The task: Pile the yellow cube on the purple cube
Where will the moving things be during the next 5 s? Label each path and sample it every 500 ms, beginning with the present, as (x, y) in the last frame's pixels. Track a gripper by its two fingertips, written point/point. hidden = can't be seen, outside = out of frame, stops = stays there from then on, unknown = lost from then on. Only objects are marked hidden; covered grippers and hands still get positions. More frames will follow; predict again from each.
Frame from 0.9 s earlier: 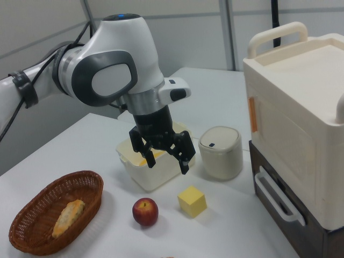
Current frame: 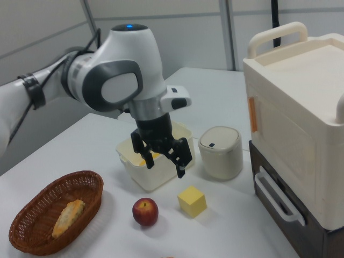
yellow cube: (192, 202) (192, 202) (192, 202) (192, 202) (191, 198) (190, 192) (197, 203) (205, 217) hidden hidden hidden
gripper: (181, 176)/(153, 168) (193, 179)/(171, 168) (194, 187)/(175, 176) (201, 201)/(183, 191) (201, 199)/(188, 192) (198, 191)/(183, 183) (215, 217)/(197, 208) (222, 223)/(202, 214) (217, 241)/(195, 231) outside outside

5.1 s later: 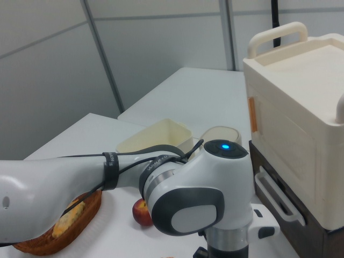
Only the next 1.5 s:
gripper: outside outside (232, 233)/(196, 221) (187, 179)/(156, 174)

